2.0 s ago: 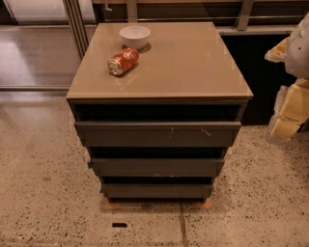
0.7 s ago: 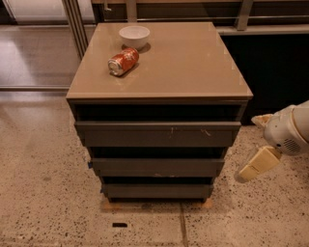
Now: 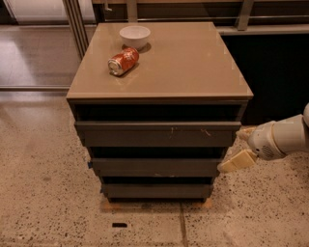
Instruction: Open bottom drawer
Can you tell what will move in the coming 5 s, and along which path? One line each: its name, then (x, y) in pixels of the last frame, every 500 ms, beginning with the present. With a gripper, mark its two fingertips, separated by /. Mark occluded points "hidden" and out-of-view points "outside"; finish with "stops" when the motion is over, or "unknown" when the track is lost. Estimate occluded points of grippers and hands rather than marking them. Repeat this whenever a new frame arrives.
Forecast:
robot gripper with yellow fingers: (219, 168)/(237, 133) (223, 156)/(229, 143) (225, 151)/(226, 148) (221, 162)/(221, 158) (209, 192)/(209, 188) (196, 205)/(197, 202) (196, 203)/(197, 200) (193, 204)/(195, 201) (193, 203)/(195, 200) (192, 198)/(194, 196) (191, 195)/(193, 193)

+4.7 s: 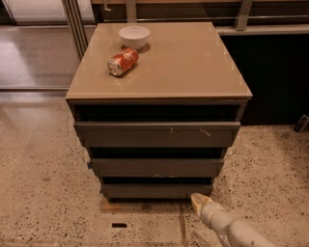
robot gripper with yellow fingers: (192, 197)/(194, 194) (191, 194)/(193, 192) (189, 191)/(192, 189) (189, 188)/(192, 186) (190, 186)/(194, 184) (193, 183)/(196, 181) (193, 182)/(197, 180) (192, 182)/(195, 180) (190, 182)/(193, 180) stops

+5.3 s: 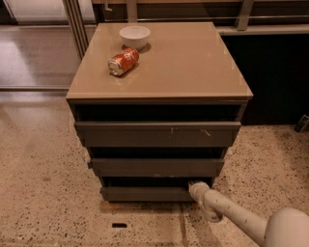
dark grey bottom drawer: (157, 190) (157, 190) (157, 192) (157, 193) (157, 193) (157, 196) (157, 201) (157, 205) stops
robot gripper with yellow fingers: (189, 183)/(192, 181) (190, 184)/(192, 182) (185, 187)/(187, 185) (187, 191)/(188, 189) (192, 192)/(193, 190) (188, 196)/(189, 194) (190, 205)/(191, 203) (191, 208)/(192, 206) stops

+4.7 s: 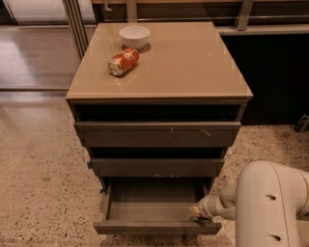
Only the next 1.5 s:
robot gripper with yellow fingers: (189, 210)/(190, 207) (190, 210)/(191, 208) (187, 214)/(192, 205) (182, 219)/(194, 199)

